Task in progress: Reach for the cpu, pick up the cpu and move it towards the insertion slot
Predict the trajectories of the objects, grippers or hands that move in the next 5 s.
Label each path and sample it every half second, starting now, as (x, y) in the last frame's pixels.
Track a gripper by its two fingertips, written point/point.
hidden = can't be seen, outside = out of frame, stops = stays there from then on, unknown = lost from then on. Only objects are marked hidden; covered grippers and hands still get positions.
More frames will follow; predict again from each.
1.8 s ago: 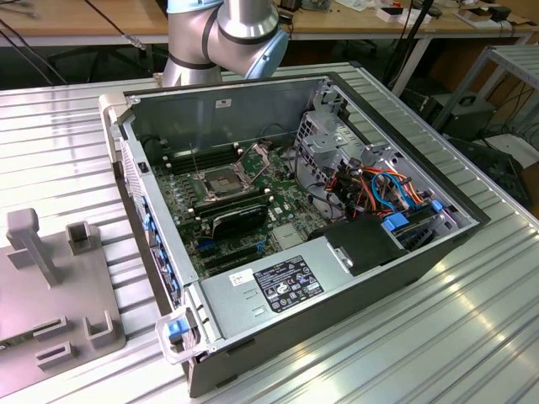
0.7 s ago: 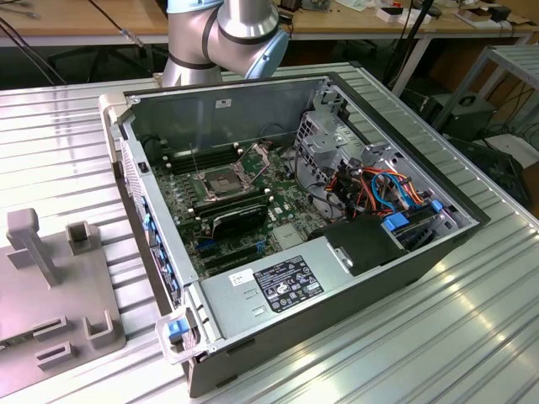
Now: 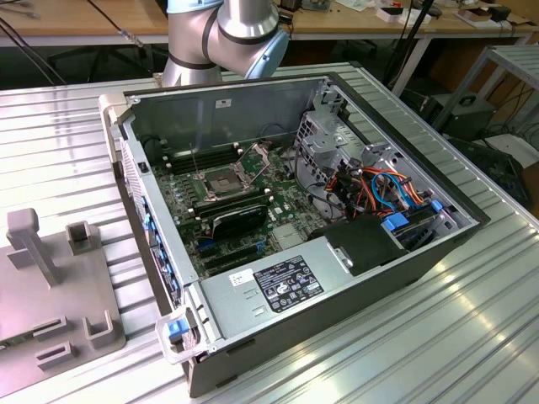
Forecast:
gripper: outside outside outside outside outside outside outside outside outside (11, 144)/outside (31, 141)/outside

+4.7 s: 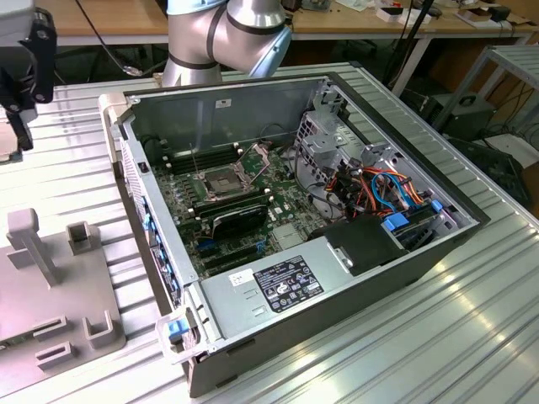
square silver CPU chip: (0, 144) (15, 142) (32, 139) (52, 136) (72, 134) (89, 131) (105, 129) (121, 127) (138, 123) (157, 119) (163, 114)
gripper: (19, 143)/outside (40, 140)/outside (60, 137)/outside (78, 134)/(19, 143) (94, 132)/(37, 141) (114, 129)/(59, 138) (131, 127)/(78, 135) (145, 125)/(94, 133) (156, 123)/(107, 131) (175, 119)/(129, 125) (181, 113)/(136, 120)

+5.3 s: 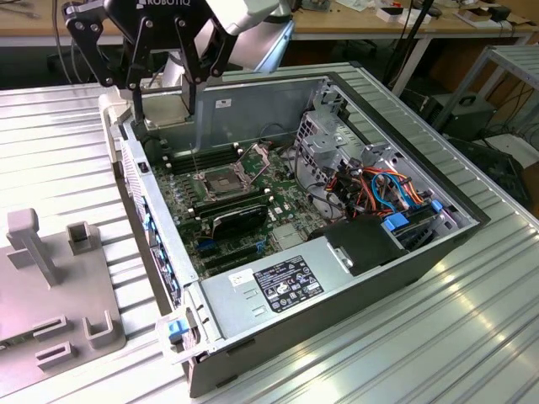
square silver CPU chip: (166, 111) (170, 103) (171, 96) (170, 88) (168, 80) (171, 73) (179, 63) (193, 61) (207, 60) (217, 64) (227, 68)
gripper: (183, 111)/(139, 117) (187, 104)/(144, 109) (188, 97)/(147, 102) (187, 89)/(147, 94) (185, 81)/(145, 85) (185, 74)/(146, 77) (189, 65)/(152, 67) (207, 62)/(173, 64) (221, 61)/(190, 63) (237, 63)/(207, 66) (241, 69)/(213, 71)

